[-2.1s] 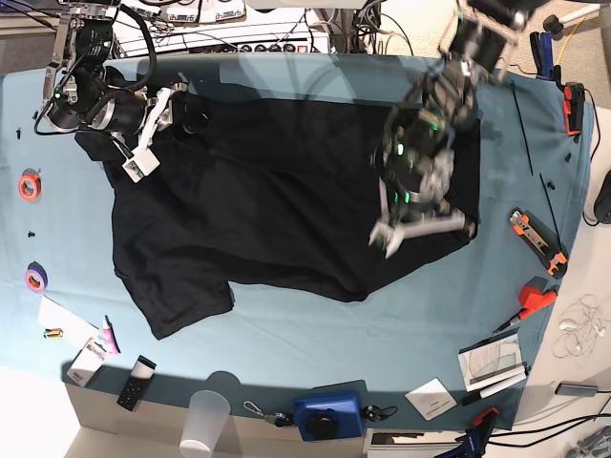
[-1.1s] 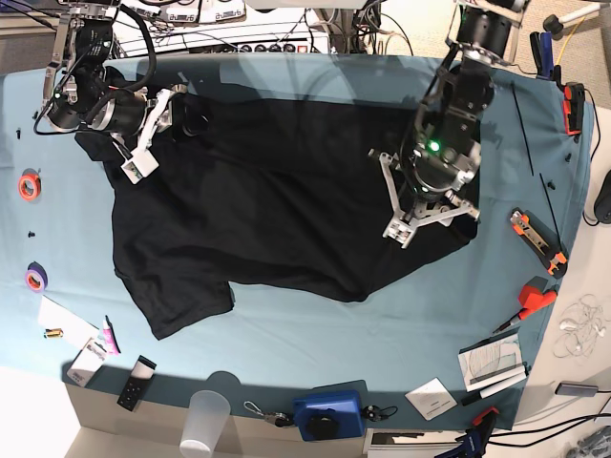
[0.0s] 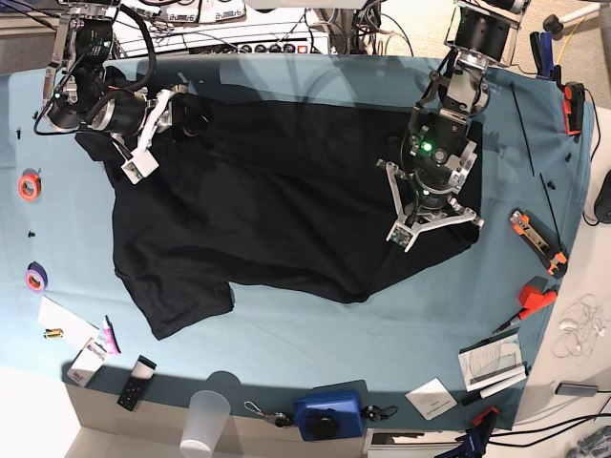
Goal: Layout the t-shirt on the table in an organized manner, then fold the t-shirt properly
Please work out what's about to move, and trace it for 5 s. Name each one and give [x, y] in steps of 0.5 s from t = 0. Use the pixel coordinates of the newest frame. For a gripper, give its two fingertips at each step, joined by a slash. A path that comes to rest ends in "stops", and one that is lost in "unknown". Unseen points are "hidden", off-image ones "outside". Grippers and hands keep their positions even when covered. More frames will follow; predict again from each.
robot's left gripper: [425, 226]/[423, 226] [438, 277]/[437, 276] [479, 325]/[478, 324] [446, 278]/[444, 277] [411, 229]/[409, 228] [410, 226]/[408, 225] [409, 227]/[408, 227] [408, 229]/[407, 229] stops
robot's right gripper: [205, 117]/[194, 125] [205, 117]/[194, 125] [196, 136]/[184, 144] [128, 243]/[113, 247] [118, 304]/[105, 302] [145, 294]/[132, 295] [145, 275]/[131, 275] [138, 248]/[136, 248] [122, 232]/[121, 233] [116, 239]/[99, 243] [114, 242]/[99, 240]

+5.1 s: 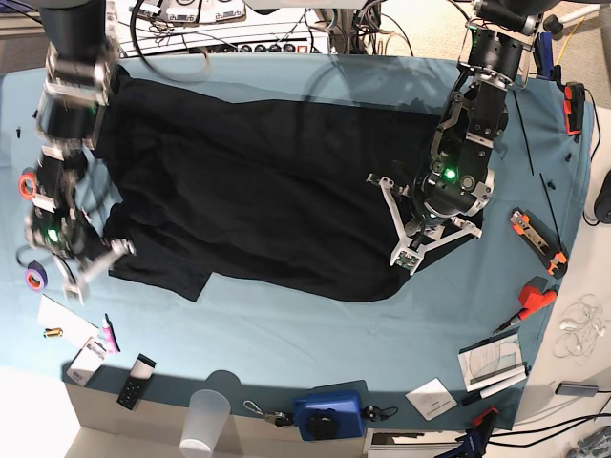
black t-shirt: [273, 195] [272, 197] [271, 204] [272, 219] [259, 248] [263, 241] [258, 225] [253, 209] [250, 205] stops
robot's left gripper: [407, 232]/[406, 232] [407, 232]/[406, 232] [407, 284]/[405, 283] [419, 334]/[418, 333] [420, 331]/[418, 330] [418, 307]/[417, 307] [442, 264]/[440, 264] [443, 239]/[442, 239] [444, 215]/[443, 214] [449, 197]/[435, 193] [490, 218]/[457, 209]
robot's right gripper: [120, 247]/[105, 245] [134, 247]/[133, 247] [115, 324]/[113, 324] [100, 373]/[98, 373] [114, 361]/[112, 361] [85, 336]/[84, 336] [64, 285]/[63, 285] [52, 230]/[51, 230] [62, 191]/[61, 191] [71, 165]/[70, 165] [80, 165]/[66, 163]

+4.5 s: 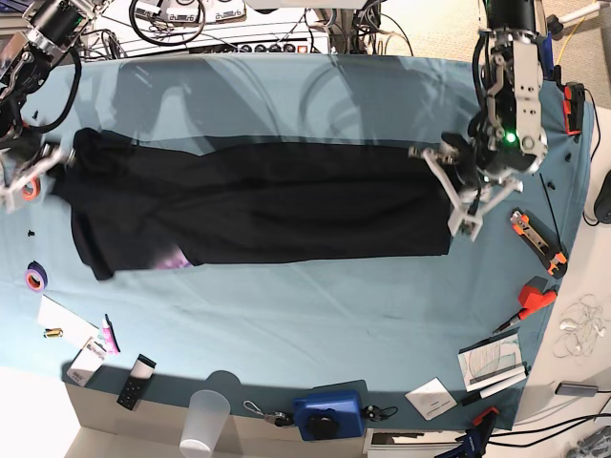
black t-shirt: [250, 203] [250, 203] [250, 203] [250, 203] [250, 203] [250, 204] [255, 204] [260, 204] stops
robot's left gripper: [452, 195]/[432, 190] [491, 221]/[457, 212] [459, 221]/[428, 219] [465, 214]/[442, 222] [453, 206]/[431, 211] [421, 203]/[405, 204] [472, 204]/[469, 204] [454, 220]/[451, 219] [328, 224]/[324, 222] [307, 222]/[277, 207] [340, 219]/[309, 204]
robot's right gripper: [72, 164]/[70, 164] [80, 165]/[66, 163] [79, 165]/[66, 162] [79, 164]/[65, 162] [79, 165]/[65, 163] [79, 165]/[65, 163] [92, 180]/[79, 179] [95, 183]/[82, 184] [95, 183]/[82, 184] [95, 184]/[82, 184] [83, 191]/[70, 193]

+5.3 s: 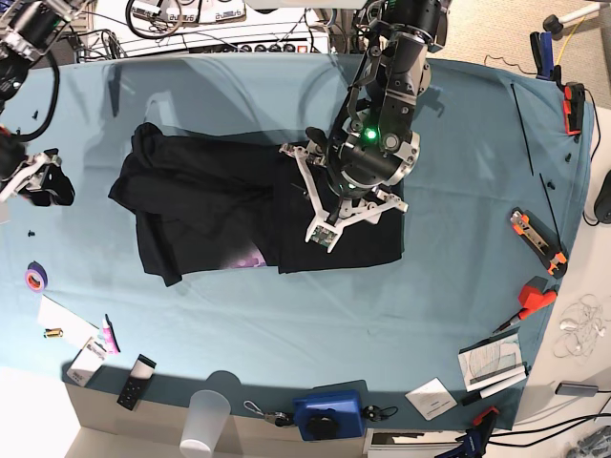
black t-shirt: [263, 205] [263, 205] [270, 207] [285, 209] [234, 203] [228, 203] [223, 202] [224, 203] [230, 204] [236, 201] [240, 200]
robot's left gripper: [340, 213]/[308, 199] [339, 211]/[307, 196] [339, 211]/[307, 196] [338, 212]/[307, 197] [340, 209]/[309, 195] [350, 198]/[348, 198] [430, 198]/[429, 198] [471, 192]/[470, 192] [472, 193]/[471, 193] [472, 194]/[471, 194] [465, 196]/[464, 196]
robot's right gripper: [74, 192]/[54, 195] [140, 206]/[122, 207] [187, 199]/[171, 196] [217, 192]/[210, 191] [138, 203]/[134, 203] [83, 202]/[78, 201] [131, 235]/[126, 236] [246, 210]/[242, 214] [244, 176]/[233, 186] [263, 202]/[249, 212] [198, 215]/[190, 219]

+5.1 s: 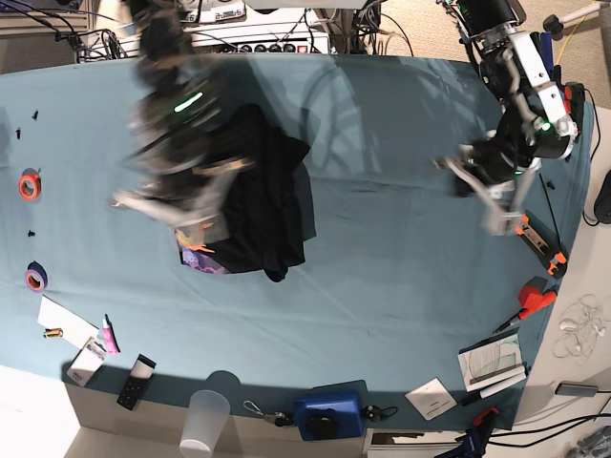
robot's left gripper: [445, 197]/[444, 197] [266, 155]/[266, 154] [233, 190]/[233, 188] [275, 176]/[274, 175] [279, 183]/[278, 182] [268, 208]/[267, 208] [276, 192]/[275, 191] [323, 227]/[322, 226] [431, 212]/[429, 212] [485, 117]/[484, 117] [499, 19]/[498, 19]
robot's right gripper: [178, 210]/[176, 210] [178, 177]/[176, 178] [175, 178]/[174, 179] [175, 163]/[174, 163] [179, 153]/[177, 153] [194, 218]/[192, 219] [212, 212]/[210, 213] [145, 238]/[145, 239] [111, 182]/[111, 182] [140, 88]/[139, 88] outside

